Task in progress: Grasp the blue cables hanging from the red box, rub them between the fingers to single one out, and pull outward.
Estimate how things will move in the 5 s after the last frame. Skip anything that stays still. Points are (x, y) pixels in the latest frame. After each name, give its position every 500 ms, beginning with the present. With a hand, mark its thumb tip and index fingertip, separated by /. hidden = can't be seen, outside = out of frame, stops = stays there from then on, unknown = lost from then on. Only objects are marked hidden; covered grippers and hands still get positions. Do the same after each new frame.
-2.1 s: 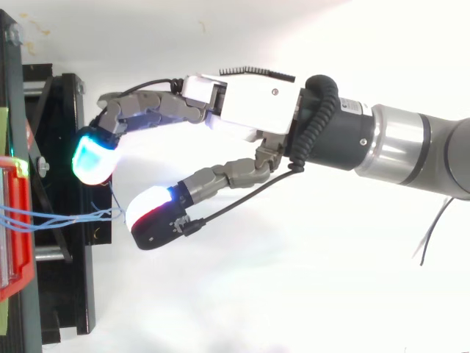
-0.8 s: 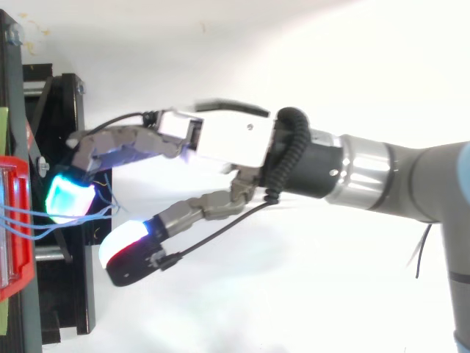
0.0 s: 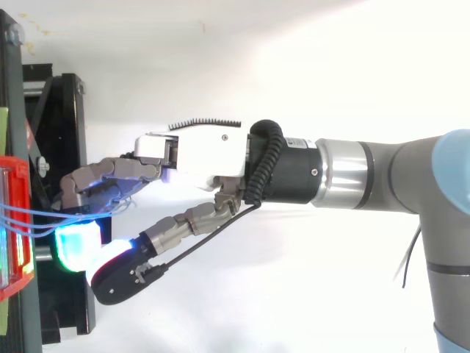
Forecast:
blue cables: (65, 218) (75, 193) (68, 152) (68, 150) (68, 148) (70, 128) (75, 107) (76, 118) (82, 124) (88, 131) (93, 159)
robot hand: (91, 279)/(79, 267) (104, 243)/(94, 232) (94, 188)/(90, 175) (91, 181)/(89, 170) (88, 174)/(88, 166) (85, 146)/(88, 138) (87, 112)/(91, 105) (92, 116)/(99, 113) (106, 110)/(117, 114) (120, 103)/(135, 114) (130, 154)/(140, 150)

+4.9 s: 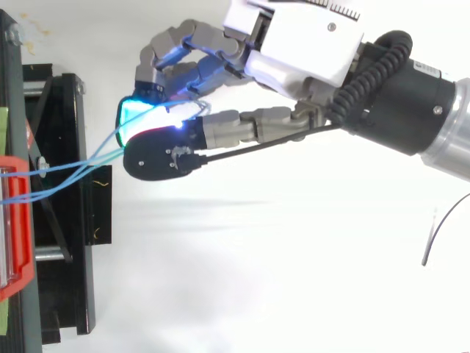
robot hand: (126, 148)/(140, 146) (145, 179)/(143, 162) (142, 172)/(141, 164) (132, 156)/(137, 162) (124, 143)/(132, 159) (117, 145)/(127, 154) (113, 148)/(123, 150) (114, 152)/(126, 151) (116, 156)/(129, 153) (118, 161)/(133, 155) (123, 167)/(139, 160)

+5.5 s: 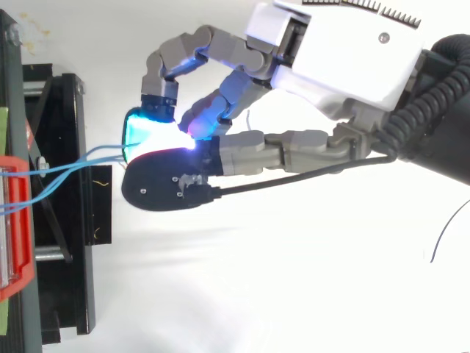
blue cables: (103, 159) (103, 159) (103, 158) (106, 157) (104, 159) (104, 169) (106, 165) (107, 166) (106, 166) (107, 169) (107, 171)
robot hand: (127, 173)/(144, 165) (122, 160)/(144, 166) (125, 168)/(147, 168) (129, 177)/(148, 169) (133, 187)/(147, 171) (137, 201)/(145, 175) (130, 184)/(146, 175) (126, 174)/(146, 176) (125, 167)/(148, 176) (132, 181)/(151, 180) (137, 190)/(154, 184)

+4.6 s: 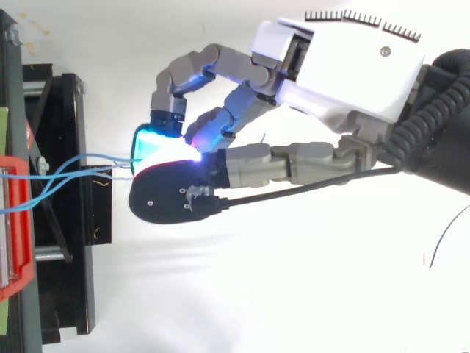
robot hand: (134, 184)/(152, 181) (137, 191)/(154, 185) (134, 178)/(154, 184) (131, 164)/(154, 183) (134, 179)/(154, 185) (139, 194)/(154, 185) (143, 201)/(157, 187) (141, 194)/(158, 188) (140, 191)/(158, 188) (141, 194)/(158, 188) (142, 198)/(158, 188)

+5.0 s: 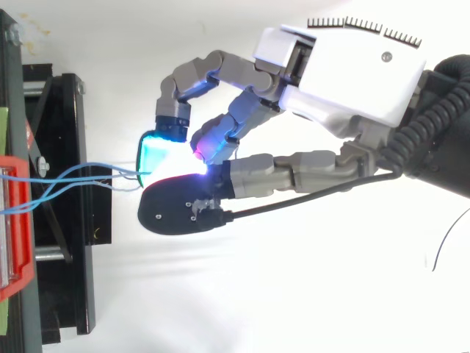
blue cables: (107, 176) (107, 178) (105, 197) (102, 215) (101, 222) stops
robot hand: (142, 198)/(158, 188) (145, 201)/(159, 189) (161, 229)/(171, 218) (169, 258)/(175, 248) (168, 271)/(170, 263) stops

